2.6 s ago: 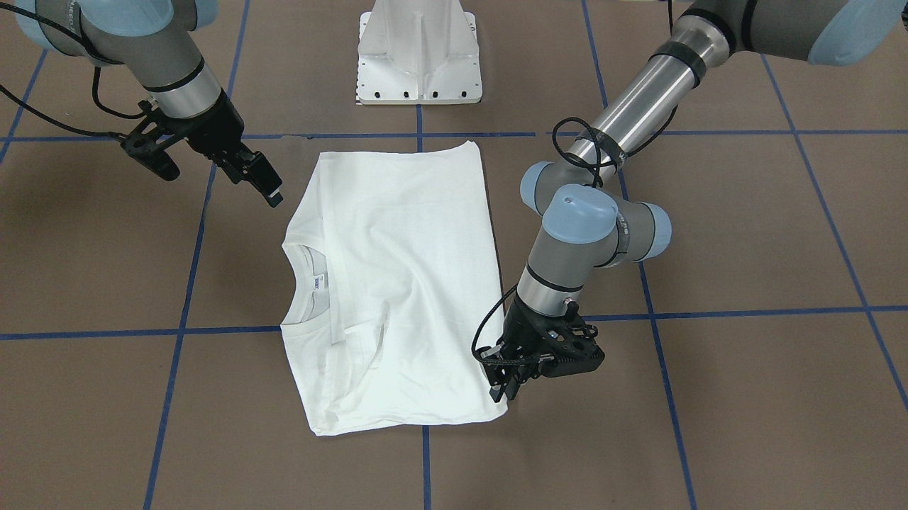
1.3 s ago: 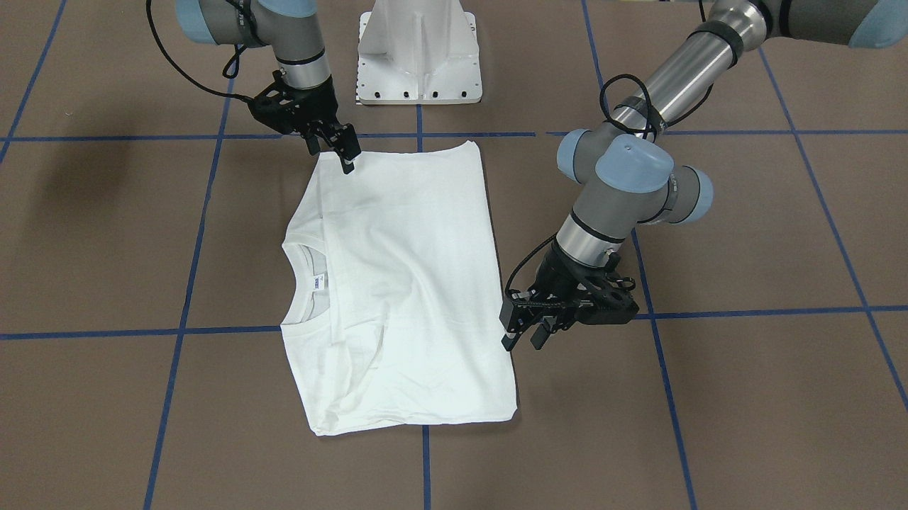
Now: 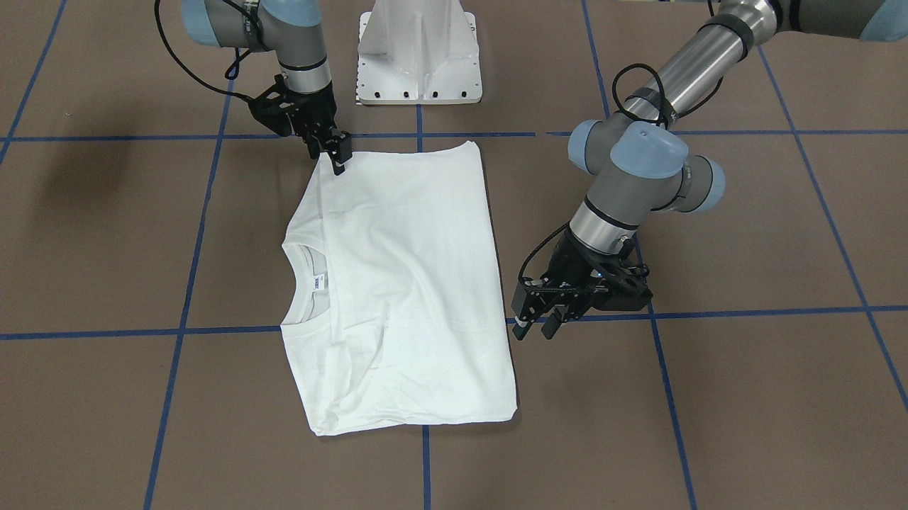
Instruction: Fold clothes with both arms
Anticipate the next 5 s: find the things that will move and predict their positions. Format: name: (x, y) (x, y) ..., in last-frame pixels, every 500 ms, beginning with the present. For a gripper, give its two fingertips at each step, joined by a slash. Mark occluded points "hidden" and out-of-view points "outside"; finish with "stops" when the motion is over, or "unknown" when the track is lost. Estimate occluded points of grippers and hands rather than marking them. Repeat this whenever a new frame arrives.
white T-shirt: (399, 290) (399, 290) (398, 288) (397, 285) (395, 280) (393, 274) (392, 272) (391, 270) (390, 268) (392, 249) (394, 231)
robot's left gripper: (544, 337)/(516, 337) (548, 332)/(520, 332) (548, 332)/(521, 332) (542, 314)/(516, 315) (498, 217)/(476, 219) (487, 166)/(466, 170) (490, 151)/(470, 157) (484, 143)/(466, 149) (475, 144)/(470, 145) (462, 124)/(462, 124) (449, 90)/(449, 90)
robot's right gripper: (340, 174)/(317, 159) (337, 173)/(320, 162) (332, 166)/(330, 165) (329, 157)/(327, 156) (329, 147)/(327, 146) (330, 141)/(328, 140) (333, 136)/(331, 135) (335, 134)/(333, 133) (336, 134)/(334, 132) (334, 133)/(332, 132) (337, 103)/(335, 102)

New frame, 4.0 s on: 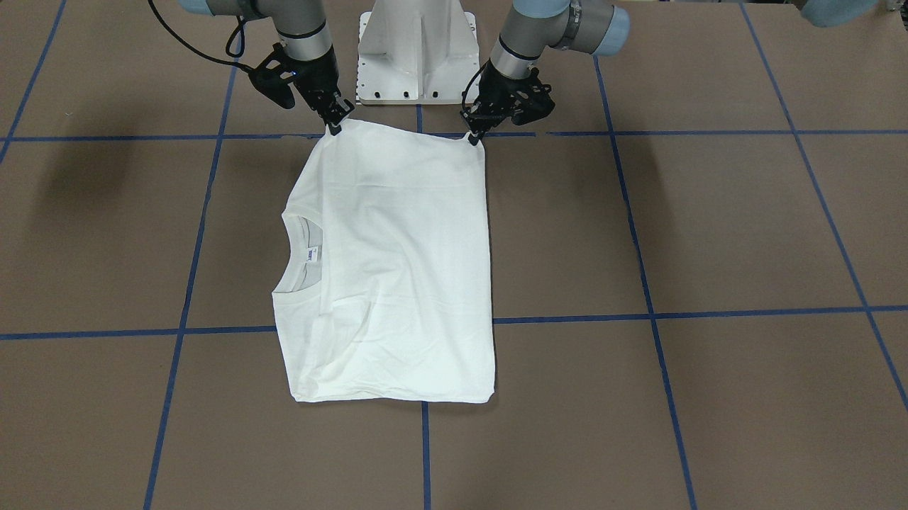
white T-shirt: (390, 268) (392, 249) (394, 231) (394, 235) (393, 238) (393, 250) (393, 265) (393, 273) stops
robot's left gripper: (475, 144)/(470, 145) (462, 124)/(462, 124) (449, 90)/(449, 90) (453, 78)/(453, 78) (465, 130)/(464, 130) (479, 217)/(479, 217) (490, 285)/(487, 286) (547, 331)/(511, 340) (590, 314)/(540, 309) (711, 274)/(658, 255) (826, 243)/(772, 222)
robot's right gripper: (336, 134)/(334, 132) (334, 133)/(332, 132) (337, 103)/(335, 102) (324, 103)/(322, 102) (312, 148)/(310, 146) (314, 224)/(312, 223) (318, 296)/(314, 293) (287, 356)/(253, 337) (185, 364)/(129, 350) (5, 324)/outside outside

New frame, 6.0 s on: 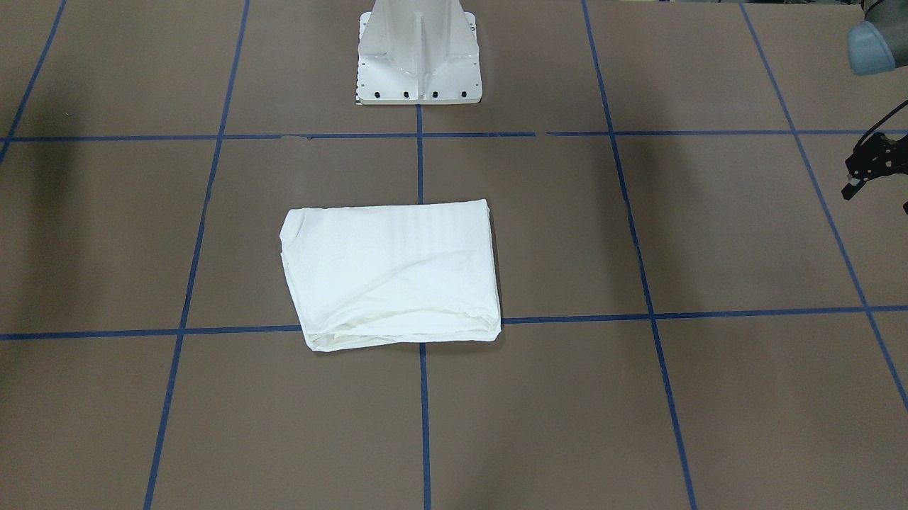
robot's left gripper: (904, 212)/(847, 198) outside/(866, 194) outside/(882, 188) outside outside outside stops

